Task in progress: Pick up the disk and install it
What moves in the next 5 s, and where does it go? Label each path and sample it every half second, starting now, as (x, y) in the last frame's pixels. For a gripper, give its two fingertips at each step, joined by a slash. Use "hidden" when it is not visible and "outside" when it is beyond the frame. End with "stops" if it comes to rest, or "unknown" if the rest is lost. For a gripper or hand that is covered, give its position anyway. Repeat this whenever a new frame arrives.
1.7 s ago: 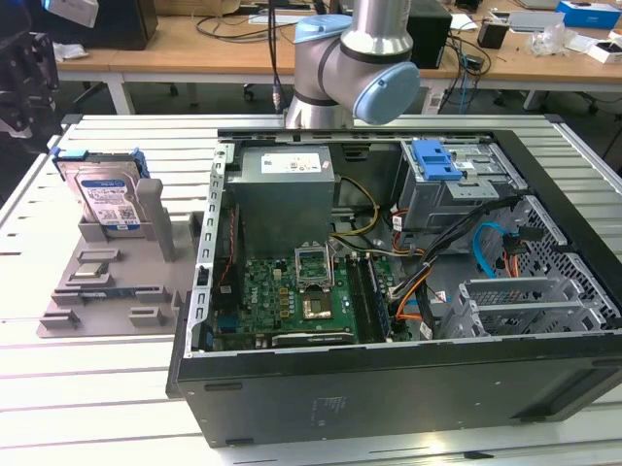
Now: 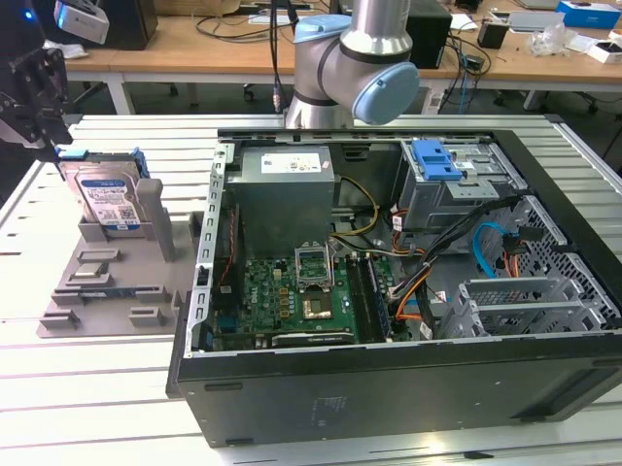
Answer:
gripper: (61, 143)/(49, 159) (72, 144)/(61, 160) (82, 143)/(72, 158) (86, 151)/(77, 165) (89, 158)/(80, 173) (90, 161)/(82, 176) (91, 162)/(82, 177) (91, 162)/(83, 177) (91, 162)/(83, 177) (93, 167)/(85, 182) (93, 168)/(85, 182)

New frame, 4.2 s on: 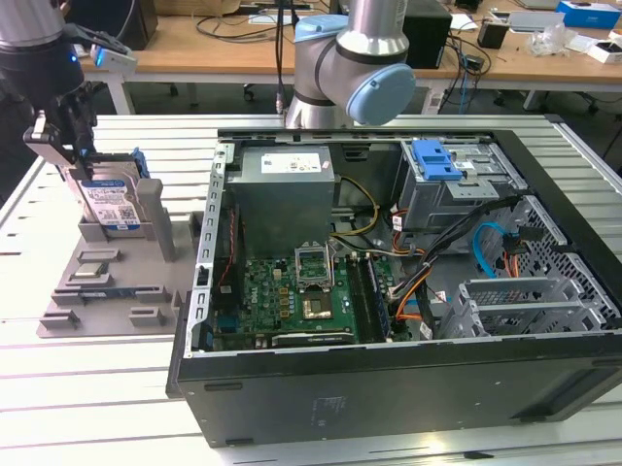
hard disk in blue caddy: (109, 195) (109, 195) (109, 195) (109, 195) (109, 194) (108, 193) (106, 188) (104, 182) (102, 176) (99, 171) (97, 165)
gripper: (91, 163)/(83, 178) (93, 167)/(85, 182) (93, 168)/(85, 183) (93, 168)/(85, 183) (93, 169)/(86, 182) (91, 166)/(85, 179) (89, 161)/(82, 173) (86, 155)/(79, 167) (84, 149)/(76, 161) (81, 143)/(74, 156) (78, 137)/(71, 149)

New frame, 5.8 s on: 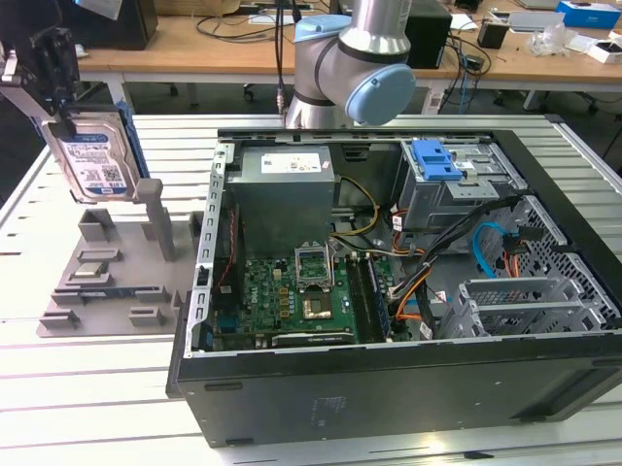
hard disk in blue caddy: (93, 155) (87, 139) (82, 123) (78, 113) (75, 103) (72, 92) (68, 82) (65, 74) (62, 68) (60, 62) (57, 55)
gripper: (72, 122)/(64, 134) (68, 110)/(59, 122) (60, 91)/(51, 102) (55, 79)/(46, 90) (51, 69)/(41, 80) (45, 55)/(35, 66) (40, 42)/(29, 52) (36, 33)/(24, 43) (33, 27)/(22, 37) (30, 21)/(19, 31) (27, 14)/(15, 24)

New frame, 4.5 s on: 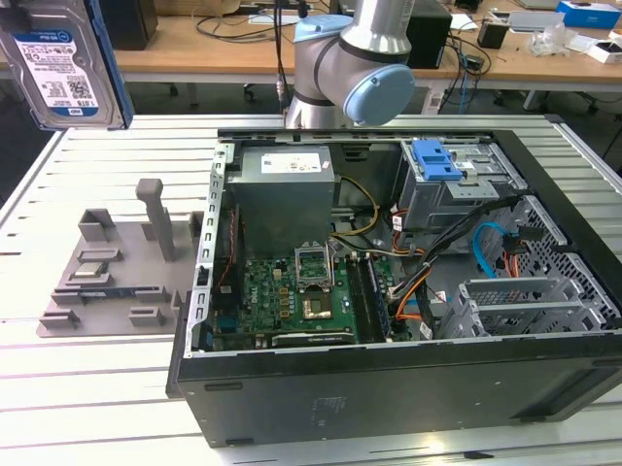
hard disk in blue caddy: (60, 62) (57, 55) (55, 50) (53, 46) (52, 42) (50, 38) (63, 37) (80, 37) (96, 37) (112, 38) (128, 38)
gripper: (30, 21)/(19, 31) (27, 14)/(15, 24) (24, 7)/(12, 16) outside/(7, 5) outside/(5, 2) outside/(5, 1) outside/(16, 2) outside/(33, 2) outside/(54, 2) outside/(74, 2) outside/(92, 2)

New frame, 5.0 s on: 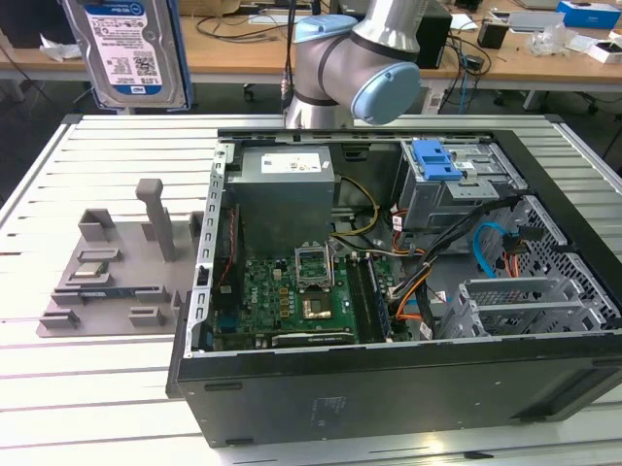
hard disk in blue caddy: (128, 38) (147, 38) (162, 38) (180, 38) (197, 38) (214, 38) (227, 38) (239, 38) (250, 39) (260, 39) (270, 39)
gripper: outside/(92, 2) outside/(110, 2) outside/(128, 3) outside/(150, 3) outside/(164, 3) outside/(182, 4) outside/(199, 4) outside/(213, 4) outside/(223, 4) outside/(234, 5) outside/(245, 5)

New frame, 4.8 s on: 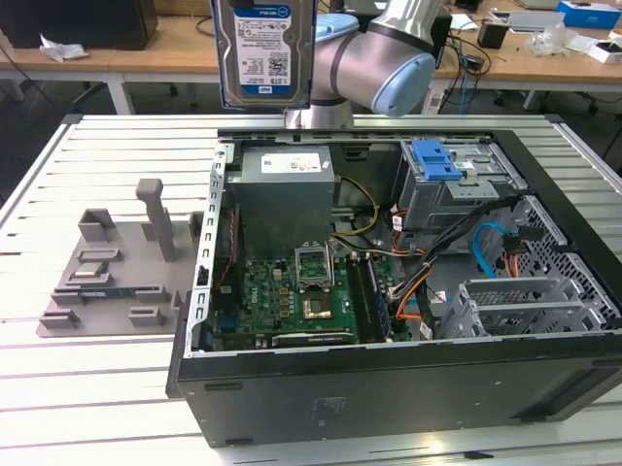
hard disk in blue caddy: (265, 39) (278, 39) (293, 39) (303, 39) (310, 40) (313, 44) (316, 49) (318, 52) (320, 55) (322, 61) (323, 67)
gripper: outside/(240, 5) outside/(252, 5) outside/(269, 5) outside/(281, 5) outside/(288, 7) (291, 2)/(291, 11) (294, 5)/(294, 15) (296, 7)/(296, 17) (298, 11)/(298, 21) (299, 16)/(299, 27) (300, 22)/(300, 33)

